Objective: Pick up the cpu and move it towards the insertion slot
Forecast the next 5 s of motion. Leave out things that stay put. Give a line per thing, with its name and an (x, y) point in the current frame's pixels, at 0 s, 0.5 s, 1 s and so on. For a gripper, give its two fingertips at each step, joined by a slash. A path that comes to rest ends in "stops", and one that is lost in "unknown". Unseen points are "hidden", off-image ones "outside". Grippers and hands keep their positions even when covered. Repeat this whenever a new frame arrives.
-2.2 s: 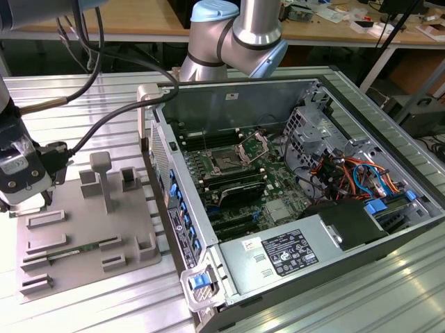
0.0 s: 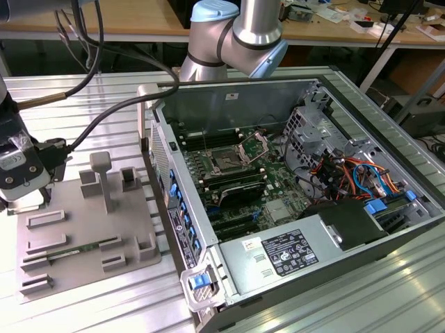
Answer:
silver square CPU: (25, 199) (24, 199) (24, 198) (23, 197) (23, 196) (22, 196) (22, 195) (21, 194) stops
gripper: (47, 196)/(10, 203) (46, 195)/(10, 203) (46, 195)/(9, 202) (46, 194)/(9, 201) (45, 193)/(8, 200) (45, 192)/(7, 200) (44, 192)/(7, 199) (44, 191)/(6, 198) stops

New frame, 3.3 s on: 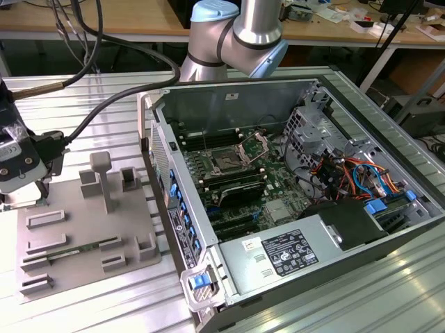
silver square CPU: (22, 194) (21, 193) (20, 192) (20, 192) (19, 191) (19, 189) (18, 188) (17, 187) stops
gripper: (44, 191)/(7, 198) (44, 191)/(6, 198) (43, 190)/(6, 197) (43, 189)/(5, 196) (43, 188)/(4, 195) (42, 187)/(3, 194) (41, 186)/(3, 193) (41, 184)/(2, 192) stops

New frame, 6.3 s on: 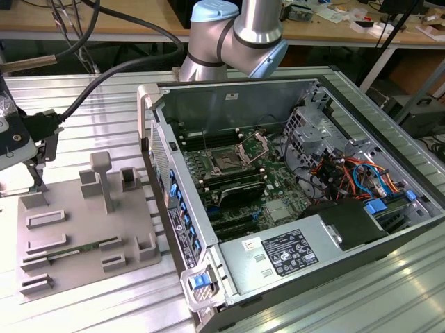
silver square CPU: (14, 181) (13, 180) (13, 179) (12, 177) (11, 176) (11, 174) (10, 173) (9, 172) (8, 170) (6, 167) (5, 165)
gripper: (38, 179)/outside (38, 178)/outside (37, 176)/outside (36, 175)/outside (36, 174)/outside (35, 173)/outside (34, 172)/outside (34, 170)/outside (33, 169)/outside (32, 167)/outside (31, 164)/outside

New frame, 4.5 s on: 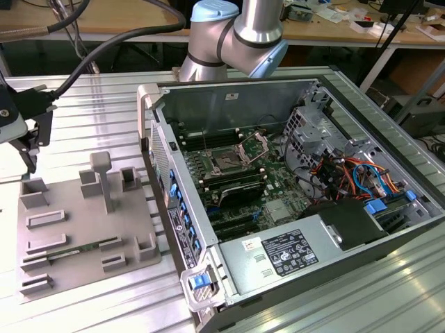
silver square CPU: (6, 167) (5, 165) (4, 163) (3, 161) (2, 159) (2, 157) (1, 154) (1, 152) (0, 150) (0, 146) (0, 144)
gripper: (32, 167)/outside (31, 164)/outside (30, 162)/outside (29, 160)/outside (28, 158)/outside (27, 156)/outside (26, 154)/outside (24, 152)/outside (23, 149)/outside (22, 146)/outside (20, 143)/outside

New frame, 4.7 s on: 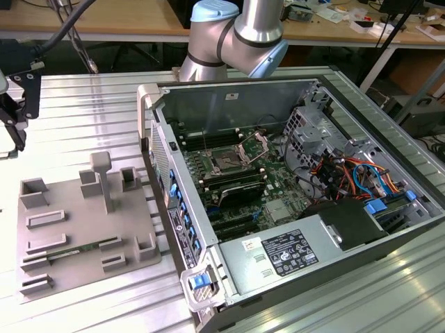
silver square CPU: (0, 144) (0, 144) (0, 144) (0, 144) (7, 142) (15, 141) (22, 140) (30, 139) (38, 138) (47, 137) (56, 136)
gripper: (21, 144)/outside (20, 143)/outside (20, 143)/outside (22, 143)/outside (27, 142)/outside (37, 141)/outside (46, 140)/(1, 146) (55, 139)/(10, 145) (63, 138)/(19, 144) (71, 137)/(29, 143) (78, 136)/(36, 142)

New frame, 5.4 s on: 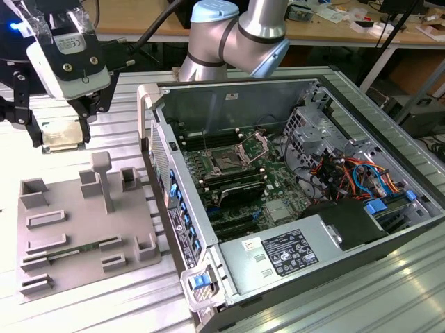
silver square CPU: (62, 135) (70, 134) (78, 134) (87, 133) (99, 131) (110, 130) (122, 129) (132, 128) (137, 127) (143, 126) (148, 126)
gripper: (84, 136)/(42, 141) (92, 135)/(52, 140) (101, 134)/(61, 139) (108, 133)/(68, 138) (115, 132)/(77, 137) (126, 131)/(89, 136) (146, 128)/(110, 133) (150, 128)/(115, 132) (154, 127)/(120, 132) (160, 127)/(125, 131) (165, 126)/(131, 131)

